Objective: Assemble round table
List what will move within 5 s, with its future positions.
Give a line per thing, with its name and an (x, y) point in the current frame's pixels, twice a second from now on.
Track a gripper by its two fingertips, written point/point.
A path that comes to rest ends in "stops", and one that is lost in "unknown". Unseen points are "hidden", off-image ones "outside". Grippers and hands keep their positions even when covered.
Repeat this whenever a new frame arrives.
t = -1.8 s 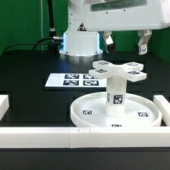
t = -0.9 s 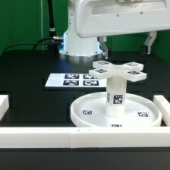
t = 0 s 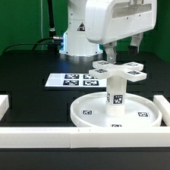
gripper: (115, 62)/(132, 55) (117, 63)/(125, 55) (115, 69)/(115, 61) (115, 74)/(116, 65) (115, 76)/(117, 66) (114, 76)/(117, 67) (113, 74)/(116, 68) (110, 74)/(118, 68) (107, 73)/(122, 69) (104, 73)/(124, 70) (104, 72)/(125, 72)

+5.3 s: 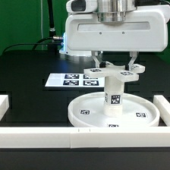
gripper: (105, 71)/(126, 72) (109, 71)/(124, 73) (112, 70)/(123, 74) (116, 70)/(119, 75) (119, 65)/(119, 71) (116, 60)/(124, 65) (117, 58)/(143, 62) (112, 60)/(144, 60) (111, 61)/(140, 57) (113, 63)/(133, 56) (117, 65)/(126, 57)

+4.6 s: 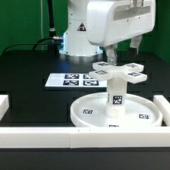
white cross-shaped table base: (118, 72) (118, 72) (118, 72) (118, 72) (117, 71) (115, 70) (113, 70) (113, 70) (115, 71) (116, 71) (117, 71)
white cylindrical table leg: (117, 95) (117, 95) (117, 95) (117, 95) (115, 94) (114, 94) (112, 93) (111, 93) (114, 94) (115, 95) (116, 95)
white round tabletop: (116, 113) (116, 113) (116, 113) (116, 113) (115, 112) (114, 112) (111, 111) (111, 111) (113, 112) (115, 112) (115, 112)
gripper: (115, 64)/(131, 57) (117, 66)/(125, 58) (119, 73)/(117, 64) (118, 75)/(118, 65) (116, 74)/(116, 67) (114, 73)/(117, 67) (105, 72)/(118, 67) (104, 71)/(122, 68) (104, 71)/(125, 70) (109, 70)/(129, 71) (111, 69)/(128, 72)

